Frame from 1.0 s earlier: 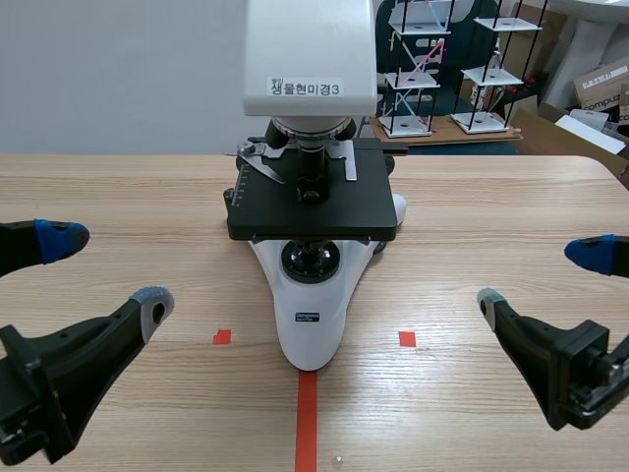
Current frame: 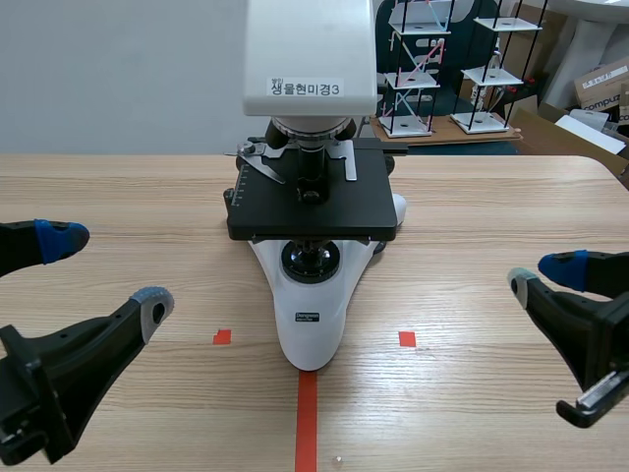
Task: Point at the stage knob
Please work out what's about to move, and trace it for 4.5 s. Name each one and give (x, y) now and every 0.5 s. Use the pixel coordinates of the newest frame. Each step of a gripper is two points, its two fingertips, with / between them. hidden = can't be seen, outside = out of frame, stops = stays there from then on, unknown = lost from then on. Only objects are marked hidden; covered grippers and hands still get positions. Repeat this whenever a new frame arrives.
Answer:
robot's right gripper: (528, 286)/(556, 270) (524, 262)/(524, 262) (468, 239)/(468, 239) (433, 236)/(434, 236) stops

